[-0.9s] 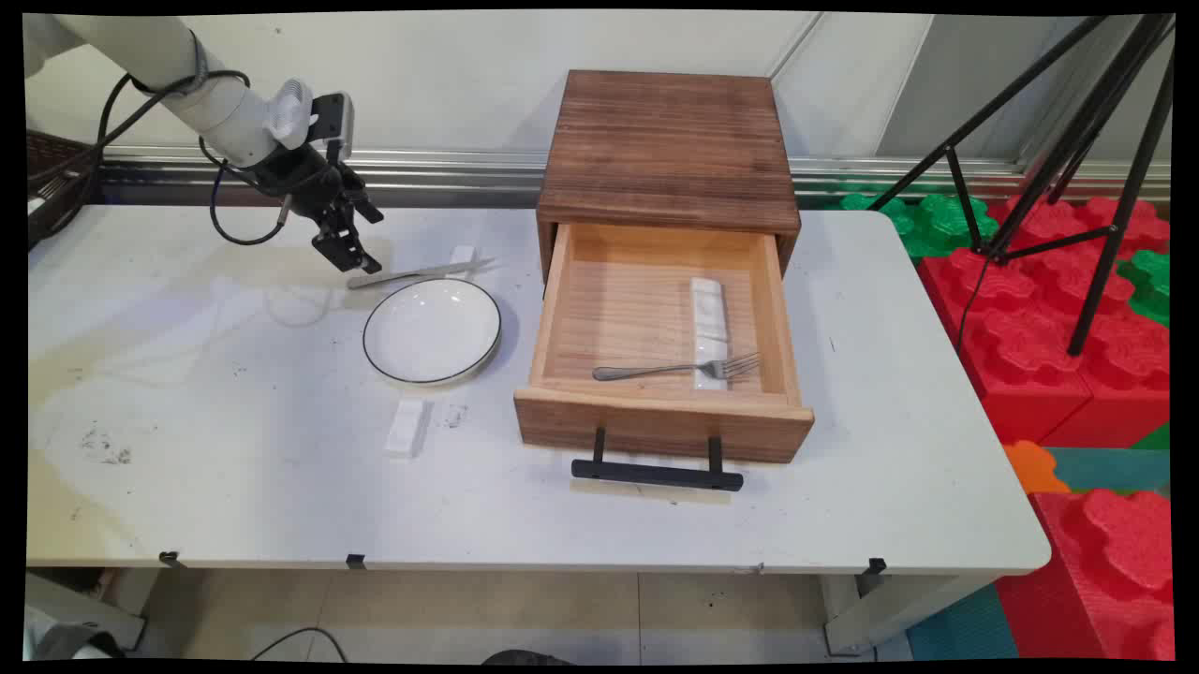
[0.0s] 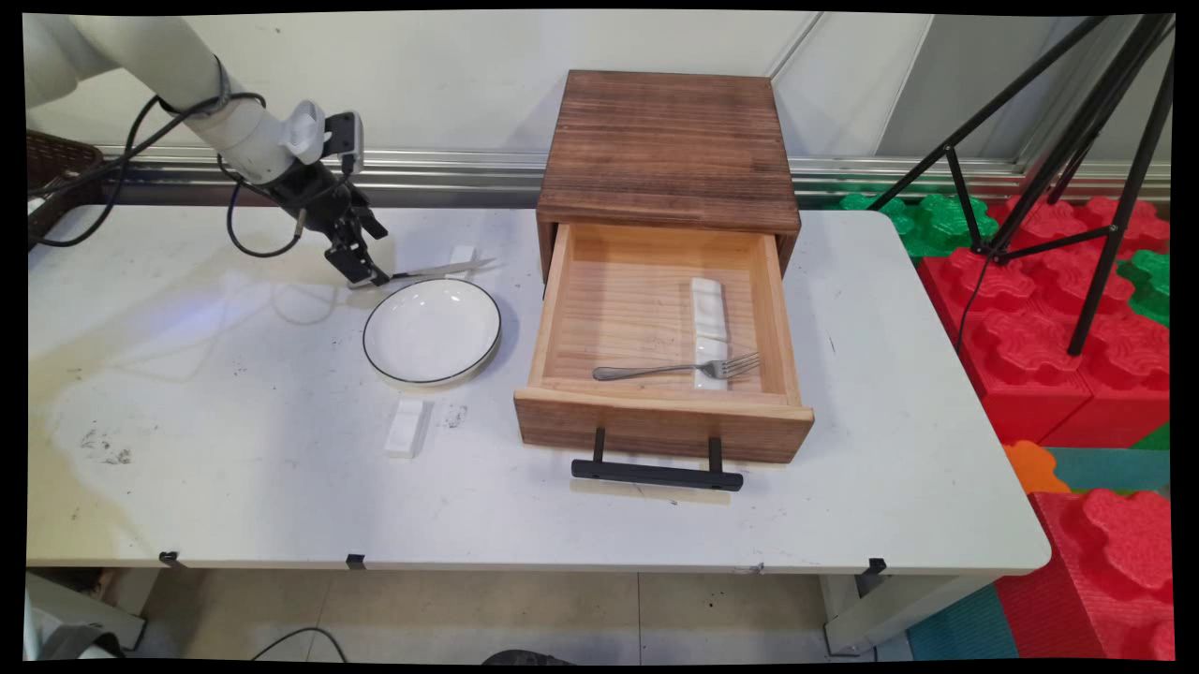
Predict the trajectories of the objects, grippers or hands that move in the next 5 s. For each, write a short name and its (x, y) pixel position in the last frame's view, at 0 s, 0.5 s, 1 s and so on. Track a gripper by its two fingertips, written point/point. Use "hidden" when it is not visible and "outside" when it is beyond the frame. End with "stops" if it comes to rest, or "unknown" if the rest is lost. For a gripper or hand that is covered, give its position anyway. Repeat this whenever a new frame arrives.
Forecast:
silver table knife: (423, 271) (423, 271) (423, 271) (423, 271) (423, 268) (423, 263) (420, 252) (414, 237) (423, 225) (450, 214) (489, 213)
black robot gripper: (384, 283)/(384, 234) (392, 285)/(392, 240) (398, 284)/(400, 242) (405, 281)/(407, 255) (405, 278)/(408, 262) (405, 274)/(410, 263) (401, 265)/(407, 254) (399, 250)/(407, 239) (403, 240)/(410, 228) (424, 231)/(431, 220) (463, 230)/(471, 219)

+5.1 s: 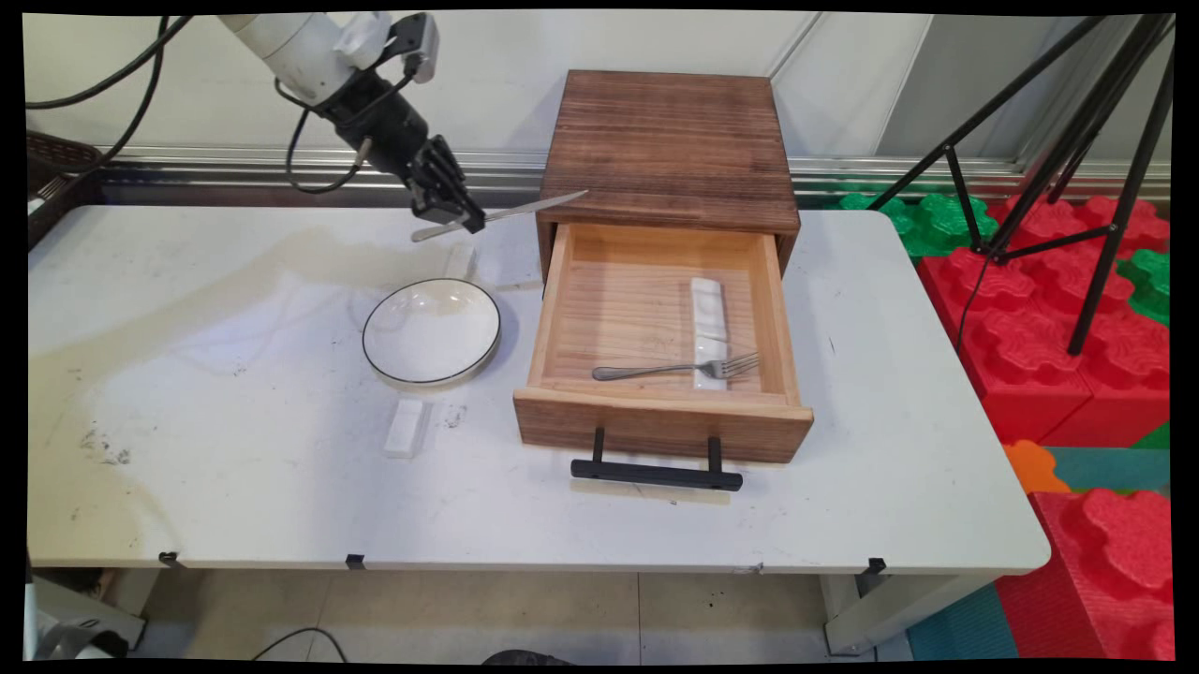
silver table knife: (500, 213) (541, 212) (578, 218) (612, 225) (642, 234) (660, 249) (666, 264) (672, 279) (679, 288) (676, 298) (669, 305)
black robot gripper: (474, 230)/(482, 219) (515, 229)/(522, 217) (550, 236)/(559, 223) (584, 242)/(592, 230) (614, 251)/(622, 239) (633, 265)/(640, 252) (639, 280)/(647, 267) (646, 295)/(654, 282) (653, 304)/(660, 291) (661, 310)/(666, 291) (667, 315)/(671, 288)

